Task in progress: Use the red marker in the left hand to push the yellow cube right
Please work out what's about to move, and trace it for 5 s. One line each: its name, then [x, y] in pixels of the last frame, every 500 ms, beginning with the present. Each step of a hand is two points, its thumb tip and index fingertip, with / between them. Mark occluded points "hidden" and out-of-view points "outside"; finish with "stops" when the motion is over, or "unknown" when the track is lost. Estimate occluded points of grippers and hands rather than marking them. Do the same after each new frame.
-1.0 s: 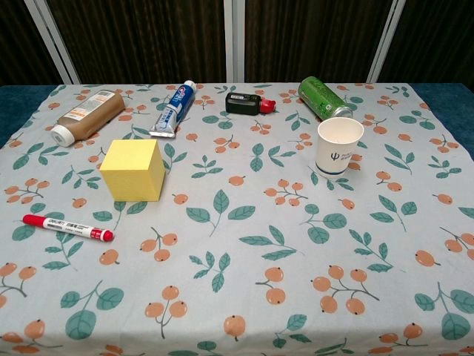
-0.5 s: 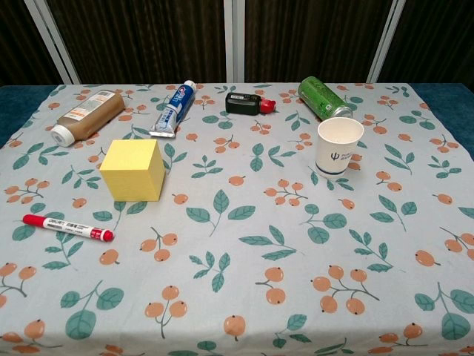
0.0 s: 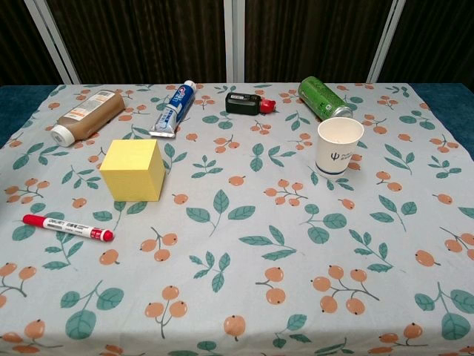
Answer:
red and white marker: [68, 228] [68, 228] [68, 228] [68, 228] [68, 228] [68, 227] [69, 227] [70, 222] [45, 192] [35, 174] [67, 167]
grey and black robot hand: outside [0, 205]/[29, 162] [32, 225]/[61, 190] [50, 229]/[73, 198] [56, 230]/[75, 205] [61, 234]/[74, 217] [62, 234]/[70, 222] [62, 231]/[68, 215] [41, 202]/[44, 185] [30, 183]/[34, 167] [60, 175]/[66, 160]

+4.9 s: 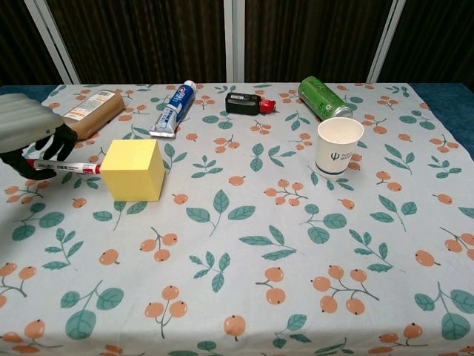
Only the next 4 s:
red and white marker: [61, 166] [90, 171] [123, 163] [157, 162] [191, 161] [169, 155] [132, 162] [131, 171] [133, 172]
yellow cube: [133, 170] [150, 170] [184, 164] [221, 164] [257, 165] [264, 166] stops
grey and black robot hand: [54, 174]/[60, 159] [84, 179]/[91, 165] [117, 169]/[124, 156] [152, 169]/[159, 155] [185, 169]/[193, 155] [164, 163]/[170, 149] [127, 170]/[135, 156] [94, 153]/[115, 124] outside

